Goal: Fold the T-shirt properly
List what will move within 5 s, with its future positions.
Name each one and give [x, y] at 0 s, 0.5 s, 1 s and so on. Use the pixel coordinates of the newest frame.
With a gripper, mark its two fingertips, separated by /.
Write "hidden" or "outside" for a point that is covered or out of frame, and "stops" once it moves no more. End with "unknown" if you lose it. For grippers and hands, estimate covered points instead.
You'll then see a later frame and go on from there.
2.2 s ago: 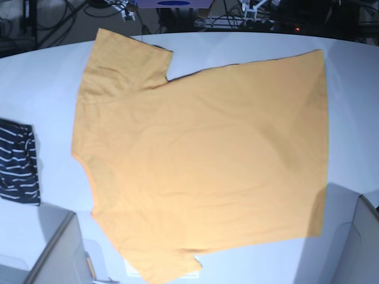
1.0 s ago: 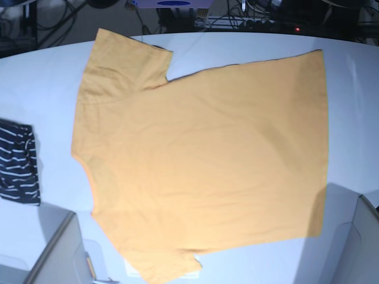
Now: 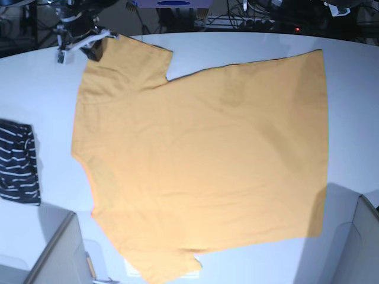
orange T-shirt: [198, 155] [198, 155] [198, 155] [198, 155] [198, 155] [198, 155] [198, 155] [197, 151] [197, 145] [197, 145] [199, 158]
robot's left gripper: [321, 24]/[321, 24] [329, 31]/[312, 35] [338, 38]/[324, 45] [343, 34]/[330, 41] [338, 41]/[326, 49] [324, 50]/[312, 58] [317, 60]/[307, 68] [310, 62]/[308, 64] [311, 55]/[311, 55] [318, 66]/[318, 66] [325, 95]/[325, 95]
robot's right gripper: [95, 62]/[95, 62] [79, 90]/[67, 81] [84, 84]/[74, 75] [102, 70]/[99, 69] [101, 67]/[101, 67] [102, 67]/[101, 67] [101, 67]/[101, 67] [101, 67]/[101, 67] [101, 57]/[101, 57] [92, 75]/[92, 75] [96, 115]/[96, 115]

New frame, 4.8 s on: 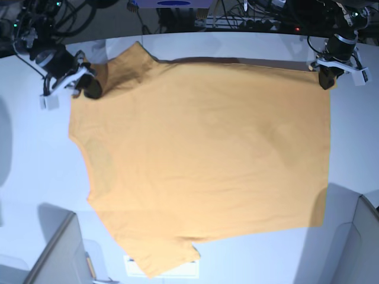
orange T-shirt: [198, 151] [201, 167] [203, 172] [205, 177] stops
robot's left gripper: [323, 86]/[323, 86] [331, 109]/[331, 109] [332, 129]/[331, 129] [335, 135]/[334, 136] [335, 137]/[334, 137] [324, 137]/[324, 138] [335, 146]/[318, 162] [355, 105]/[337, 122] [346, 101]/[345, 102] [350, 97]/[341, 104] [335, 91]/[326, 103]
robot's right gripper: [95, 100]/[95, 100] [94, 135]/[94, 135] [103, 156]/[103, 156] [109, 172]/[108, 172] [109, 173]/[109, 173] [108, 176]/[108, 175] [98, 170]/[89, 166] [73, 131]/[68, 122] [88, 123]/[82, 111] [88, 133]/[83, 120] [88, 136]/[83, 123]

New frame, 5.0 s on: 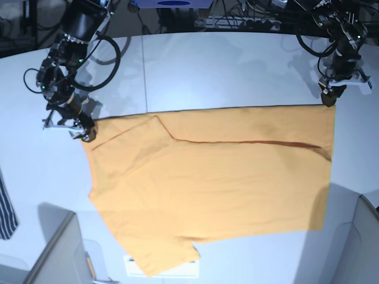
orange T-shirt: [205, 179] [205, 179] [205, 179] [207, 166] [212, 138] [211, 121] [210, 113] [211, 106] [211, 104] [211, 99] [210, 100]
robot's left gripper: [335, 91]/[326, 103] [332, 107]/[326, 121] [324, 114]/[324, 115] [330, 101]/[329, 102] [339, 75]/[338, 75] [340, 58]/[339, 59] [339, 47]/[338, 47] [339, 40]/[339, 40] [340, 37]/[339, 38] [340, 33]/[339, 33] [343, 32]/[337, 37]
robot's right gripper: [88, 136]/[83, 123] [88, 136]/[83, 123] [87, 132]/[84, 127] [84, 117]/[84, 116] [81, 88]/[81, 88] [81, 62]/[81, 61] [80, 51]/[80, 50] [84, 43]/[83, 43] [84, 41]/[84, 40] [84, 37]/[84, 36] [81, 39]/[81, 38]

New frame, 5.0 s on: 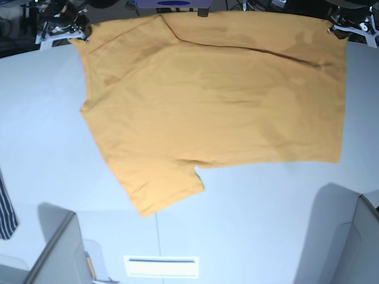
robot's left gripper: [343, 32]/[337, 37] [370, 22]/[357, 34] outside/[367, 73] [377, 99]/[360, 109] outside/[363, 108] [377, 107]/[361, 117] [366, 132]/[352, 143] [351, 150]/[335, 160] [350, 153]/[334, 161] [343, 155]/[327, 162] [335, 154]/[334, 154]
robot's right gripper: [81, 39]/[81, 38] [62, 50]/[56, 40] [62, 115]/[55, 106] [94, 167]/[85, 157] [118, 185]/[106, 179] [131, 185]/[119, 180] [126, 180]/[125, 180] stops

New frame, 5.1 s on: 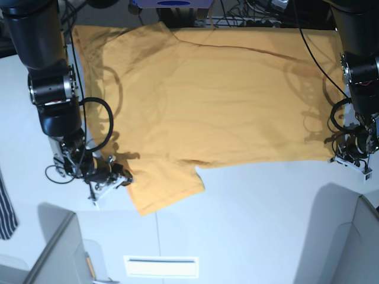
orange T-shirt: [210, 105] [208, 106] [207, 109] [206, 112] [205, 108] [204, 100] [203, 90] [203, 82] [203, 79] [204, 77] [208, 82]
robot's left gripper: [335, 155]/[334, 155] [330, 164]/[330, 164] [334, 177]/[334, 177] [339, 180]/[338, 180] [348, 162]/[348, 162] [341, 153]/[341, 153] [343, 137]/[343, 137] [340, 127]/[340, 127] [337, 122]/[336, 122] [347, 127]/[346, 127] [357, 142]/[356, 142]
robot's right gripper: [126, 180]/[126, 180] [123, 186]/[122, 186] [121, 201]/[120, 201] [113, 202]/[112, 202] [115, 193]/[115, 193] [107, 178]/[106, 178] [94, 161]/[94, 161] [86, 140]/[86, 140] [77, 124]/[77, 124] [82, 116]/[81, 116] [80, 140]/[80, 140]

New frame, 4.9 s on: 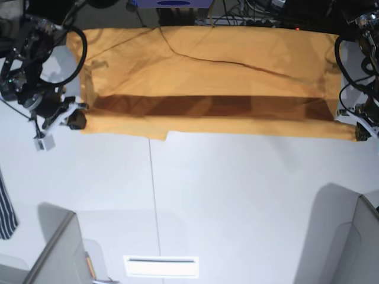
orange T-shirt: [207, 82] [210, 85] [208, 81] [205, 76] [204, 75] [204, 74] [203, 72] [203, 72] [203, 73] [203, 75] [203, 106]
robot's left gripper: [356, 137]/[356, 137] [359, 149]/[359, 149] [355, 134]/[355, 134] [352, 117]/[351, 117] [349, 104]/[349, 104] [345, 90]/[344, 90] [335, 82]/[335, 82] [360, 88]/[339, 85] [343, 82]/[343, 82] [322, 80]/[322, 80] [323, 109]/[323, 109]
robot's right gripper: [82, 130]/[81, 130] [80, 143]/[79, 143] [81, 132]/[81, 132] [82, 110]/[82, 110] [81, 100]/[80, 100] [84, 89]/[83, 89] [83, 83]/[82, 83] [81, 91]/[71, 90] [93, 92]/[93, 92] [95, 91]/[95, 91] [95, 124]/[95, 124]

